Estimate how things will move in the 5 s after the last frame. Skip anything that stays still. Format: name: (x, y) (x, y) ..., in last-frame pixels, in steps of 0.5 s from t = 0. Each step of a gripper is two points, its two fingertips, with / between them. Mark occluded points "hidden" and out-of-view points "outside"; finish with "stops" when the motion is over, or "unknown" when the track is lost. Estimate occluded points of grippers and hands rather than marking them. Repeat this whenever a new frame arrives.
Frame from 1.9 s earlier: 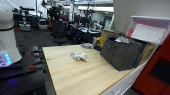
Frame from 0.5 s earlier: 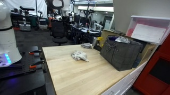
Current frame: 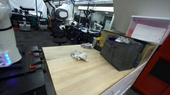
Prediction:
gripper: (72, 41)/(70, 39) (76, 46)/(76, 44) (79, 52)/(80, 50) (80, 55)/(83, 53) (81, 56)/(83, 55) (80, 56)/(83, 56) (79, 55)/(81, 55) (80, 54)/(83, 54) (80, 56)/(83, 56) (80, 56)/(83, 55) (79, 55)/(82, 54)

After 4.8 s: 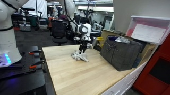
gripper: (81, 54)/(84, 53) (77, 57)/(80, 56) (78, 58)/(81, 57) (77, 57)/(79, 57) (73, 57)/(75, 57) (74, 56)/(74, 56) (75, 56)/(75, 56) (74, 57)/(76, 57) (74, 58)/(75, 58) (77, 56)/(78, 56) (75, 58)/(79, 57)

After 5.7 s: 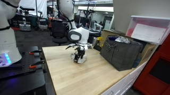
patterned white towel: (79, 58) (79, 58) (79, 57) (79, 57) (80, 59) (87, 59) (84, 56) (78, 52) (77, 54) (77, 56) (77, 56)
gripper: (77, 62)/(81, 59) (78, 64)/(81, 60) (78, 61)/(79, 59) (80, 59)/(80, 59) (83, 59)/(83, 58) (90, 52)/(90, 52) (86, 41)/(86, 41) (79, 39)/(79, 39) (76, 41)/(75, 41) (73, 44)/(72, 43) (71, 41)/(69, 39)

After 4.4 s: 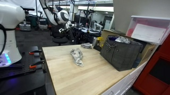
patterned white towel: (77, 56) (77, 56) (77, 56) (77, 56) (78, 57) (79, 56) (83, 57) (90, 58) (92, 53) (89, 54) (84, 55)
gripper: (74, 44)/(72, 43) (71, 42)/(70, 40) (69, 46)/(68, 43) (76, 51)/(74, 49) (77, 52)/(76, 51) (79, 50)/(79, 50) (87, 47)/(87, 47) (94, 47)/(94, 47) (97, 37)/(97, 38) (92, 27)/(92, 27) (83, 26)/(83, 27)

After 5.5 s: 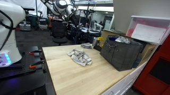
patterned white towel: (80, 57) (80, 57) (80, 57) (80, 57) (80, 57) (80, 57) (80, 57) (81, 59) (80, 66) (78, 75) (78, 78)
gripper: (79, 29)/(79, 30) (78, 38)/(78, 38) (78, 49)/(79, 48) (77, 56)/(79, 52) (79, 60)/(81, 54) (80, 67)/(81, 61) (83, 64)/(83, 61) (84, 65)/(84, 65) (79, 73)/(79, 72) (75, 71)/(76, 70) (74, 58)/(78, 59)

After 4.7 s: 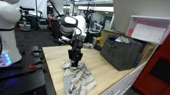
patterned white towel: (78, 78) (78, 78) (78, 78) (78, 78) (78, 78) (78, 78) (78, 77) (78, 76) (78, 73) (78, 68) (77, 65)
gripper: (74, 67)/(76, 67) (74, 55)/(78, 56) (72, 51)/(74, 50) (68, 54)/(67, 52) (66, 57)/(63, 54) (72, 63)/(70, 59) (74, 63)/(73, 61) (77, 57)/(77, 57) (77, 49)/(77, 49) (75, 44)/(75, 44) (74, 43)/(74, 43)

